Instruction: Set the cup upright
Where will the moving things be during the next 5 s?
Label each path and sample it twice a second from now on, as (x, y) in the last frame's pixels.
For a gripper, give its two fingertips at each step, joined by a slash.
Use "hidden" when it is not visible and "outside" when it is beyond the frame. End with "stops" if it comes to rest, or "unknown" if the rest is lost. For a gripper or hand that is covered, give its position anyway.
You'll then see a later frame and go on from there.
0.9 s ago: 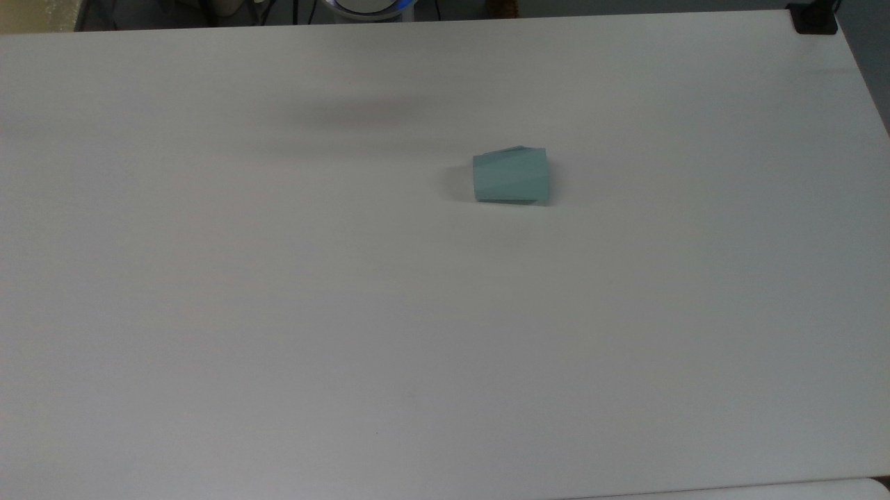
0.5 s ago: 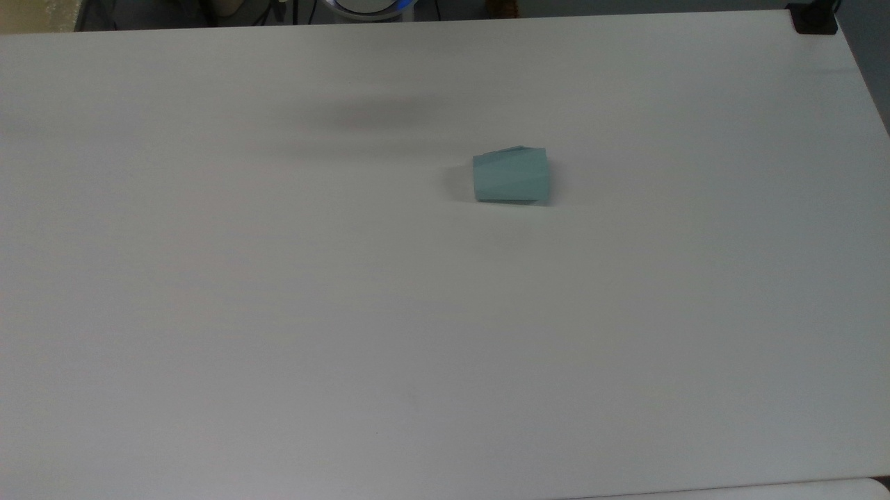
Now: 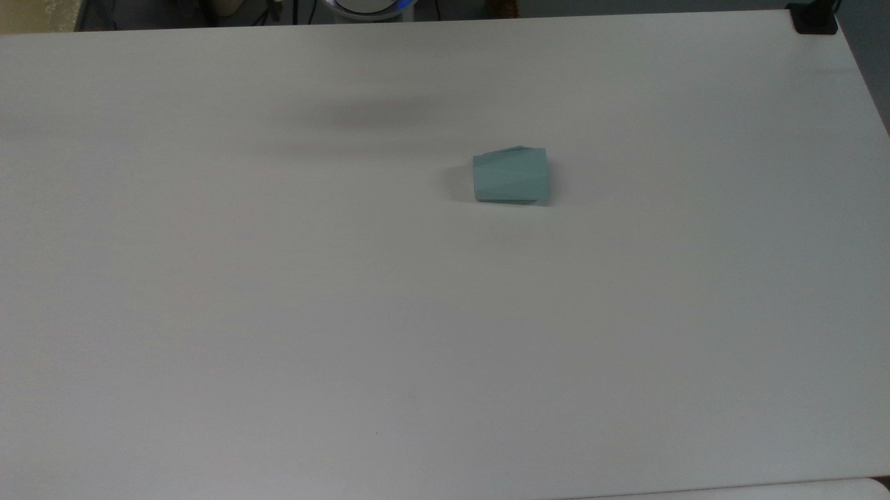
black robot gripper: (192, 8)/(277, 19) (216, 11)/(302, 24) (318, 11)/(406, 29) (435, 31)/(510, 55) (508, 71)/(563, 97) (532, 107)/(576, 129) (547, 129)/(585, 148) (541, 150)/(573, 172) (526, 160)/(554, 185) (516, 168)/(532, 182) (512, 173)/(517, 177)

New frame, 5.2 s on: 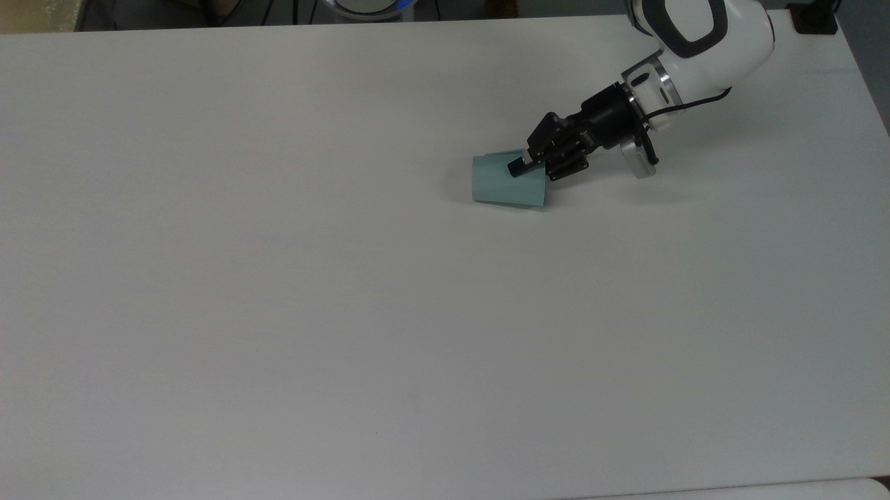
teal hexagonal cup: (510, 179) (508, 179) (517, 168) (495, 130) (401, 110) (316, 139) (329, 155) (341, 166) (349, 175) stops
black robot gripper: (512, 172)/(516, 176) (509, 170)/(513, 174) (509, 158)/(513, 163) (469, 119)/(474, 120) (371, 111)/(376, 111) (286, 141)/(291, 141) (300, 158)/(305, 156) (314, 170)/(320, 169) (318, 172)/(332, 174) (280, 141)/(344, 156) (213, 38)/(292, 48)

